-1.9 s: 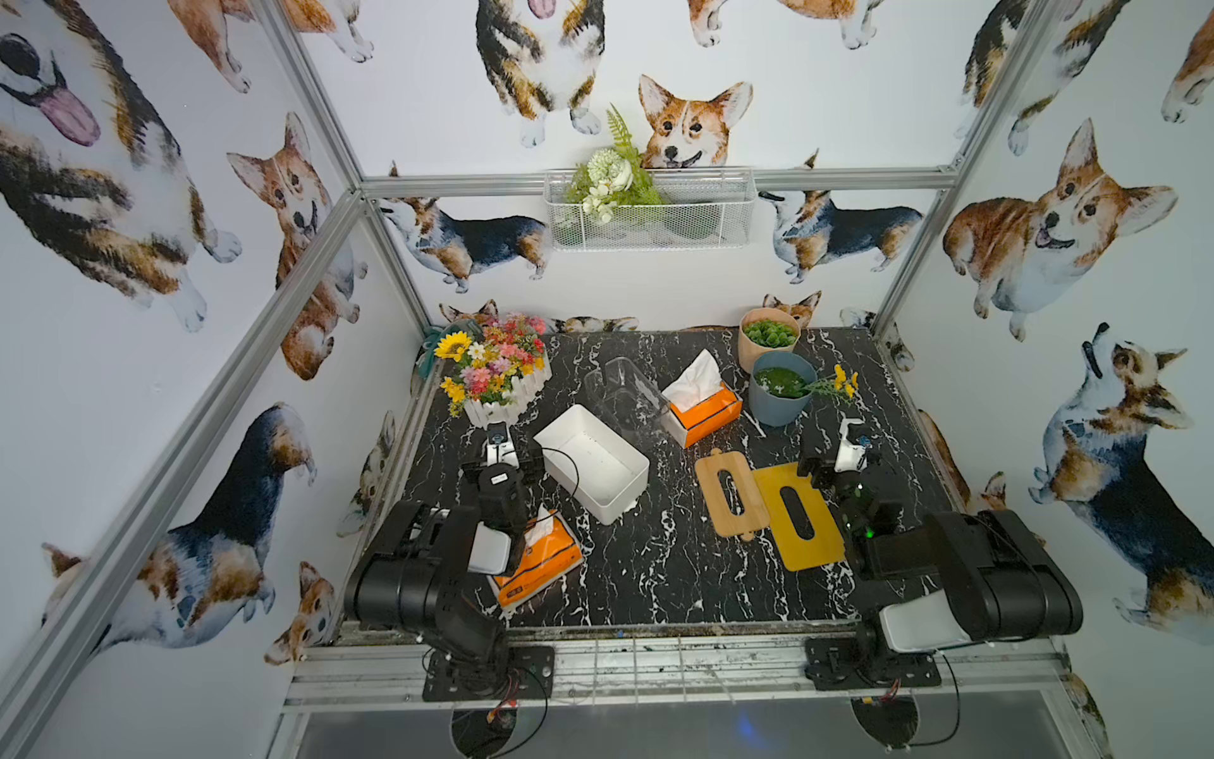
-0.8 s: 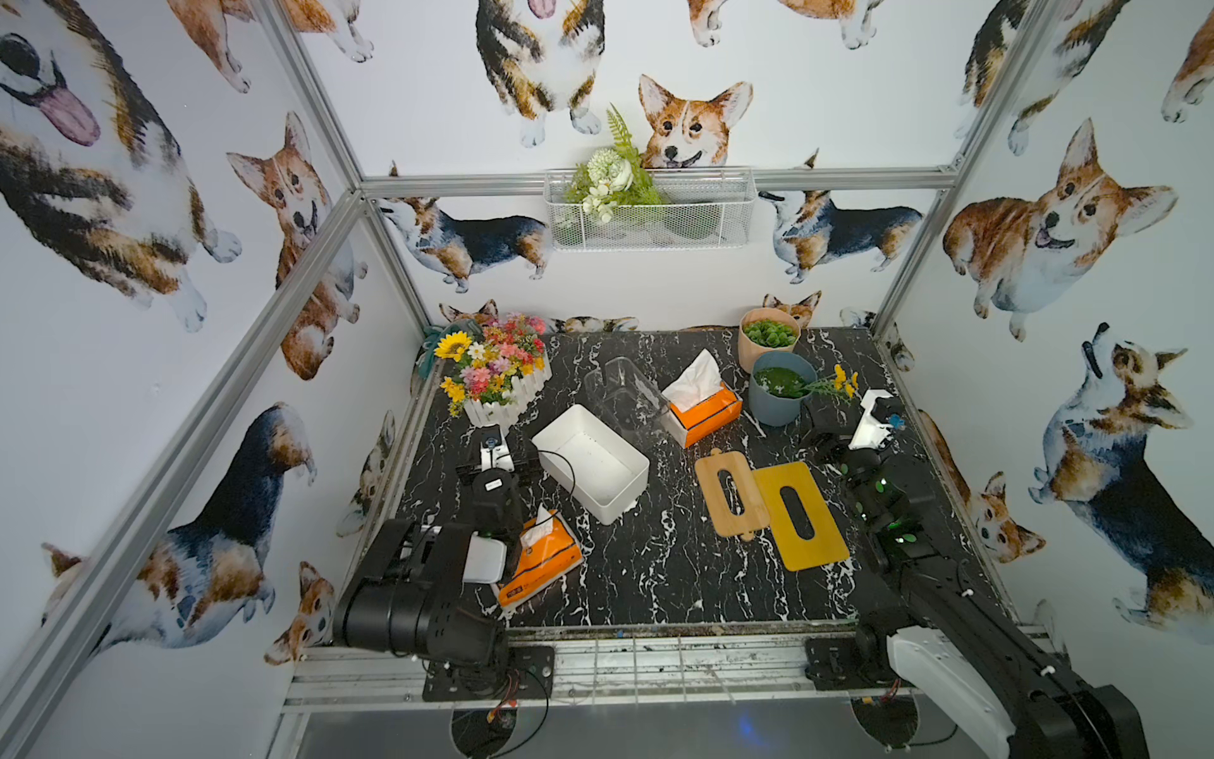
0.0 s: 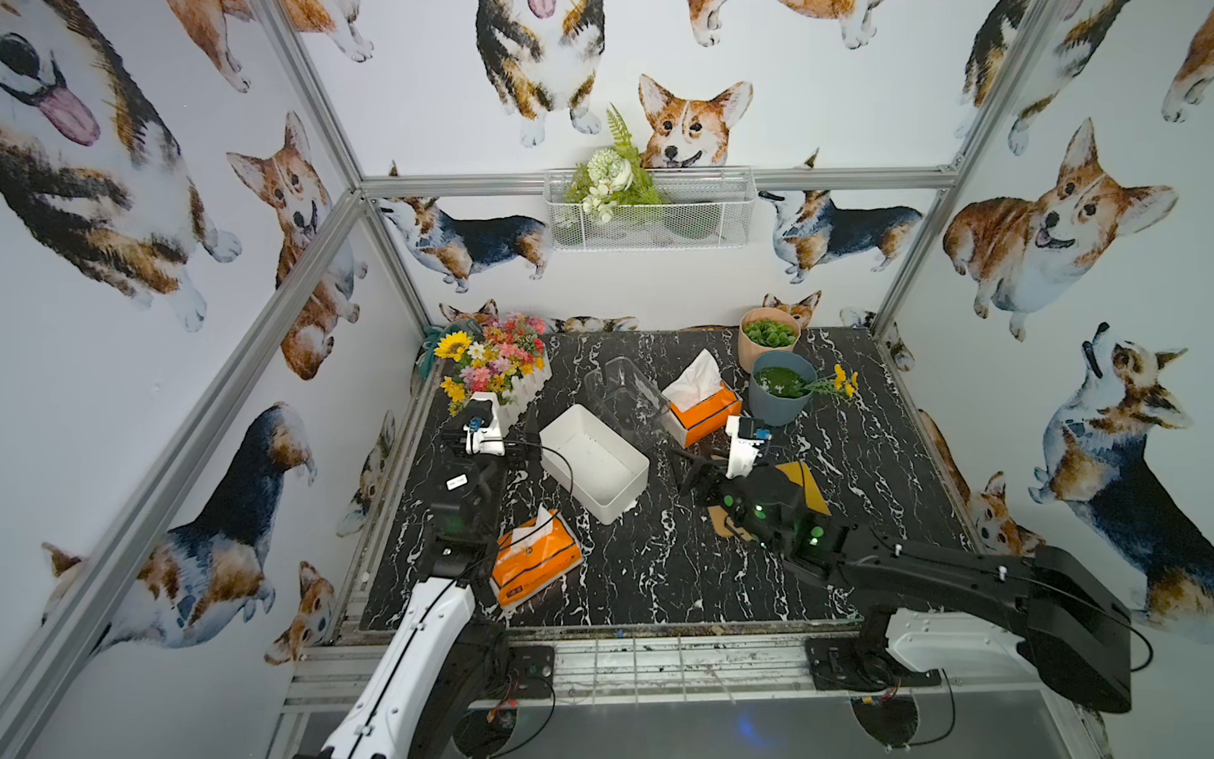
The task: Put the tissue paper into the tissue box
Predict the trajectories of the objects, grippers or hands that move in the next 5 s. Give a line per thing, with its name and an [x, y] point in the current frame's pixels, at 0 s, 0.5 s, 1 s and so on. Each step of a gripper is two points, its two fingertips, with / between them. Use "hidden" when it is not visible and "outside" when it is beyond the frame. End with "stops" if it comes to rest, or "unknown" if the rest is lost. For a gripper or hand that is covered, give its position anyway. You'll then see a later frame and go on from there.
white tissue box: [592, 463] [592, 463] [594, 465] [592, 468] [590, 471] [611, 464] [625, 456] [625, 466] [628, 473] [627, 448] [635, 443]
clear plastic box: [626, 398] [626, 398] [626, 398] [626, 398] [626, 398] [626, 397] [626, 397] [626, 397] [625, 394] [622, 378] [620, 368]
left gripper: [450, 442]/[531, 436] [533, 429]/[554, 421] [550, 429]/[565, 416] [549, 434]/[565, 421] stops
right gripper: [679, 488]/[677, 452] [628, 497]/[624, 465] [618, 505]/[624, 484] [616, 504]/[624, 486] [615, 503]/[624, 488] [644, 490]/[653, 475] [665, 473]/[674, 458] [658, 468]/[665, 452] [656, 469]/[664, 454] [656, 443]/[664, 429] [668, 436]/[676, 422]

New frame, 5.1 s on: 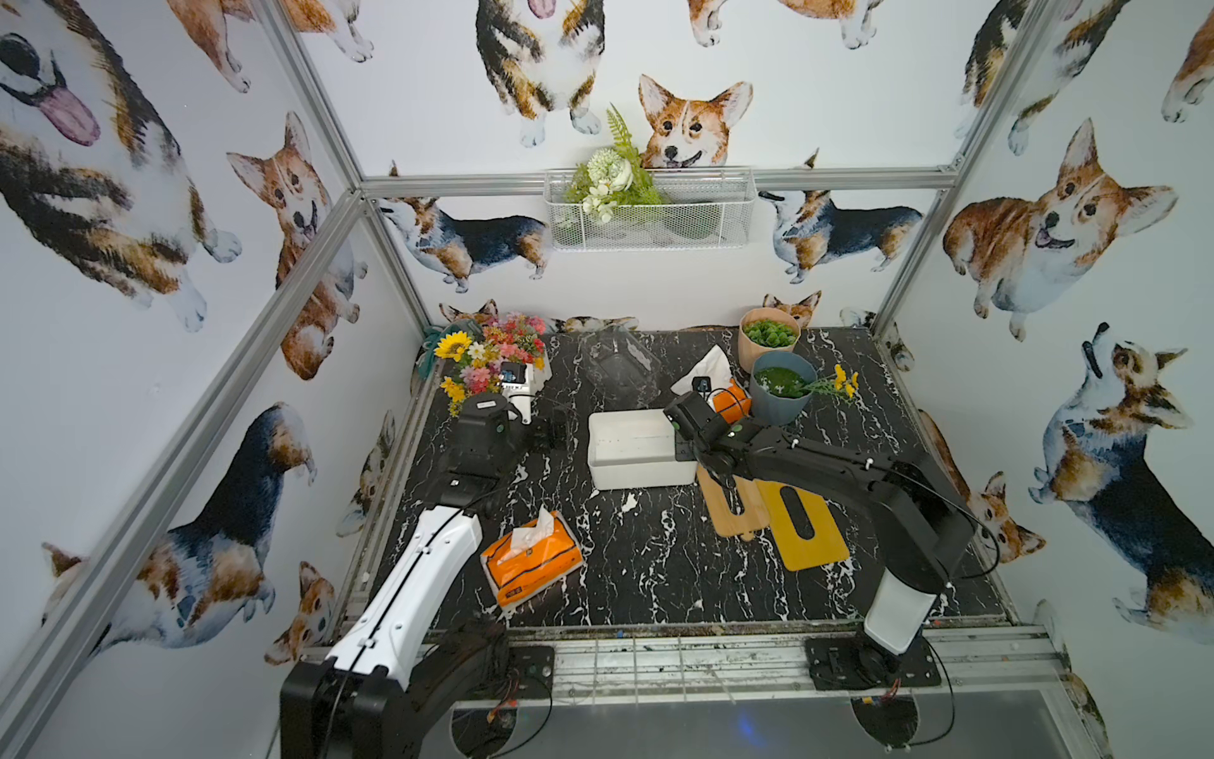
orange tissue pack: [533, 560] [533, 560] [533, 560] [533, 560] [533, 560] [533, 560] [533, 560] [529, 564] [550, 532] [571, 500] [620, 465]
left gripper: [554, 440]/[567, 431] [554, 440]/[567, 431] [554, 440]/[567, 431] [554, 440]/[567, 431] [554, 440]/[567, 431] [548, 446]/[561, 435] [543, 452]/[556, 440] stops
right gripper: [675, 442]/[683, 429] [687, 451]/[696, 435] [711, 467]/[718, 438] [721, 489]/[724, 457] [711, 503]/[709, 471] [596, 529]/[596, 493] [563, 554]/[567, 524] [563, 550]/[567, 533] [588, 525]/[591, 506] [614, 500]/[614, 480] [664, 472]/[663, 454]

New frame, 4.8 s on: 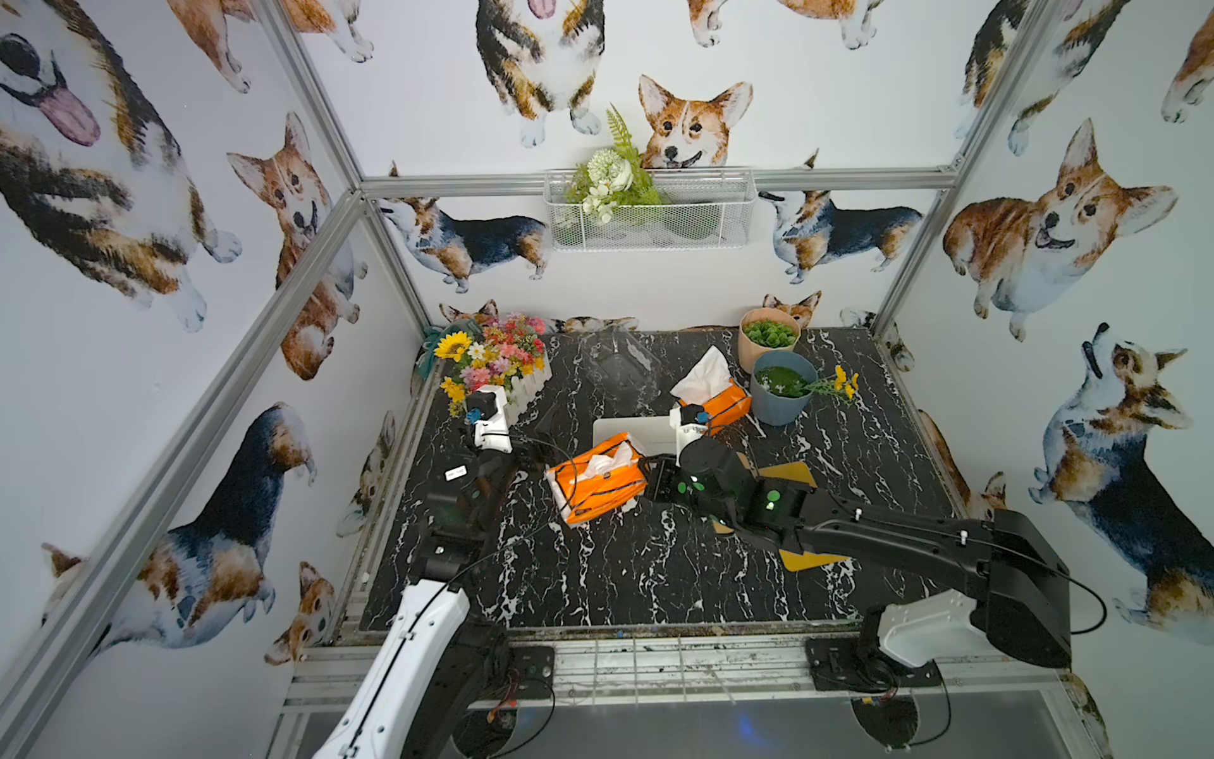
orange tissue pack: [598, 480] [653, 442] [645, 442] stops
left gripper: [533, 463]/[548, 452] [552, 450]/[565, 438] [560, 446]/[573, 435] stops
right gripper: [645, 484]/[643, 465] [692, 455]/[692, 438] [681, 455]/[681, 438] [676, 456]/[677, 440] [671, 457]/[672, 442] [692, 438]/[691, 410] [774, 461]/[780, 437] [793, 476]/[800, 454] [793, 484]/[798, 462] [792, 488]/[797, 469] [801, 485]/[807, 468]

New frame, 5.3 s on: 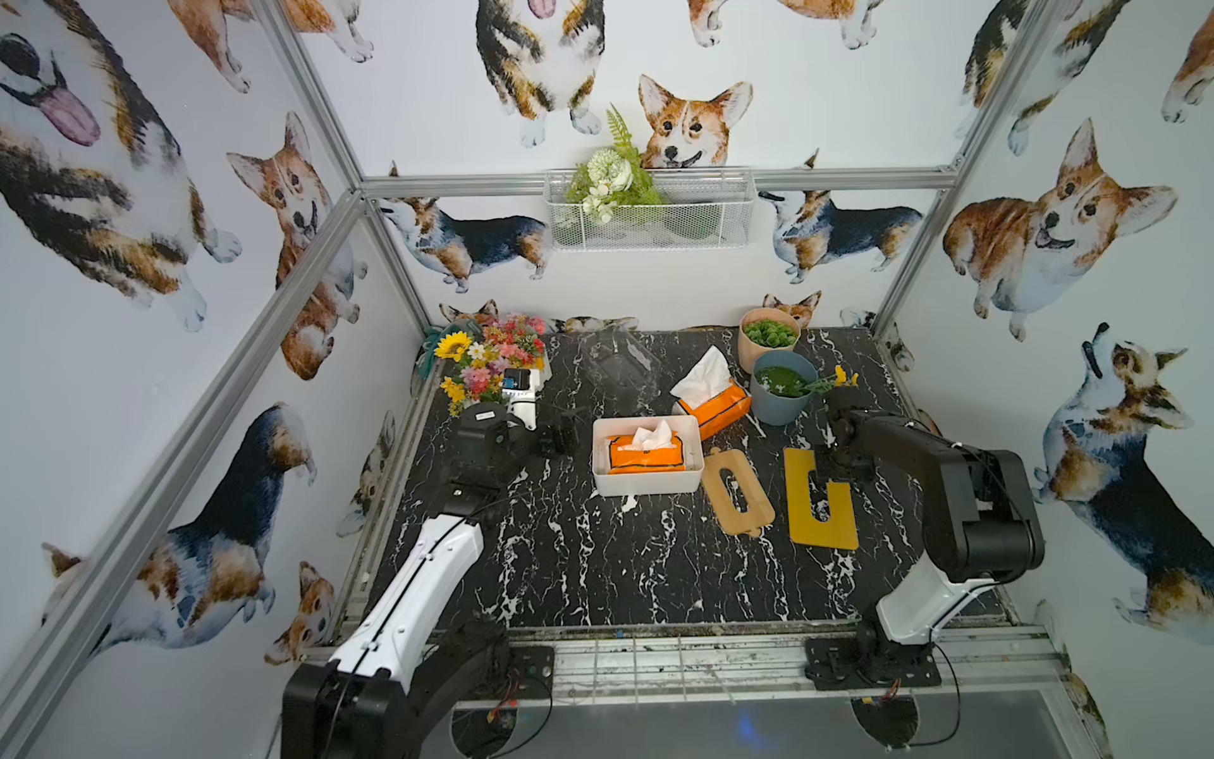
yellow slotted lid: [819, 497] [819, 497] [819, 497] [819, 497] [820, 497] [821, 498] [822, 495] [827, 467] [794, 452] [738, 461] [693, 474]
left gripper: [561, 446]/[575, 435] [561, 446]/[575, 435] [561, 446]/[575, 435] [561, 446]/[575, 435] [561, 446]/[575, 435] [561, 446]/[575, 435] [561, 446]/[575, 435] [567, 447]/[580, 433] [594, 452]/[608, 427] [627, 452]/[638, 429] [648, 446]/[654, 435]
right gripper: [816, 478]/[821, 461] [802, 461]/[816, 444] [789, 485]/[804, 471] [790, 490]/[812, 486] [788, 486]/[814, 486] [789, 486]/[814, 486] [790, 482]/[814, 482] [796, 458]/[819, 458] [765, 448]/[787, 448] [712, 465]/[733, 459] [671, 486]/[694, 473]

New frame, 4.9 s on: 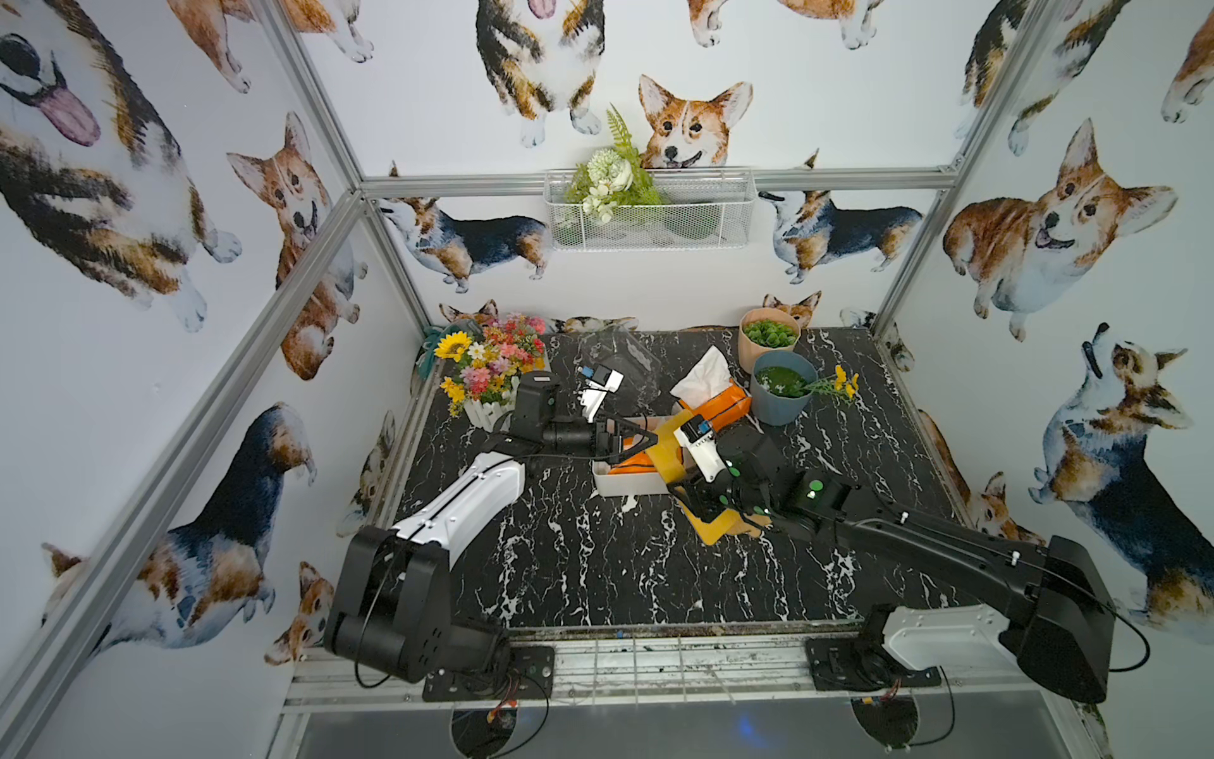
yellow slotted lid: [696, 476] [683, 465] [669, 455] [657, 440] [648, 412] [646, 410] [645, 413] [645, 416] [679, 410] [707, 414] [721, 436]
left gripper: [651, 448]/[656, 436] [639, 438]/[644, 428] [628, 429]/[632, 420] [615, 418]/[619, 410] [599, 400]/[603, 393] [596, 398]/[599, 390] [595, 399]/[599, 391] [594, 400]/[598, 393] [591, 409]/[593, 394] [592, 424]/[594, 406] [598, 448]/[607, 440]
right gripper: [670, 488]/[692, 474] [676, 482]/[701, 468] [683, 475]/[710, 461] [690, 468]/[716, 454] [700, 453]/[711, 447] [699, 450]/[707, 443] [703, 447]/[709, 436] [671, 435]/[677, 429] [706, 428]/[711, 422] [733, 430]/[739, 424] [747, 450]/[753, 444]

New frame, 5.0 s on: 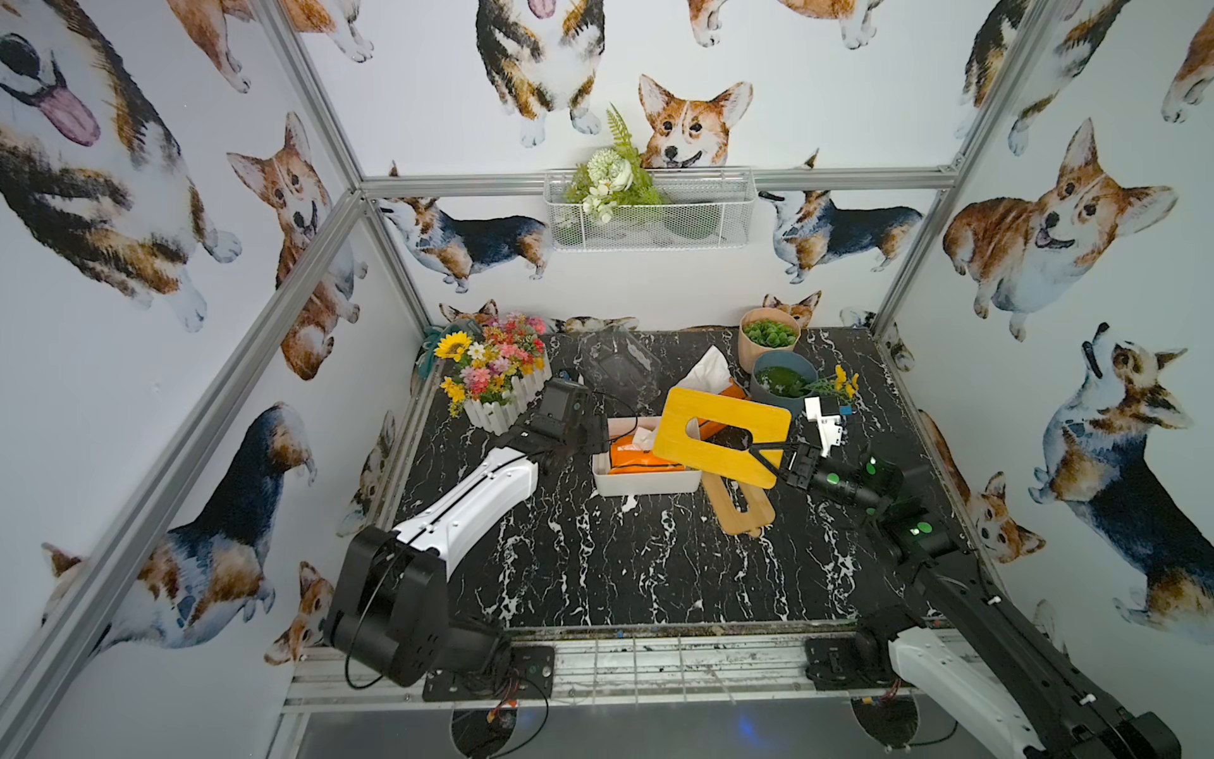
white tissue box: [647, 455] [647, 455] [648, 459] [654, 477] [657, 491] stops
orange tissue pack: [645, 452] [645, 452] [646, 455] [654, 474] [657, 490] stops
yellow slotted lid: [721, 436] [720, 445] [719, 450] [719, 461] [707, 470] [682, 465] [667, 469] [660, 477] [660, 460] [662, 467] [662, 481]
left gripper: [598, 448]/[607, 440] [595, 452]/[605, 446] [599, 454]/[609, 448] [606, 467]/[616, 461] [608, 477]/[618, 471] stops
right gripper: [747, 450]/[753, 444] [746, 456]/[751, 450] [746, 461]/[752, 456] [747, 474]/[753, 469] [735, 481]/[741, 475] [710, 474]/[716, 468] [695, 476]/[701, 470] [688, 483]/[694, 477] [687, 466]/[693, 460] [691, 472]/[697, 466] [690, 486]/[695, 480]

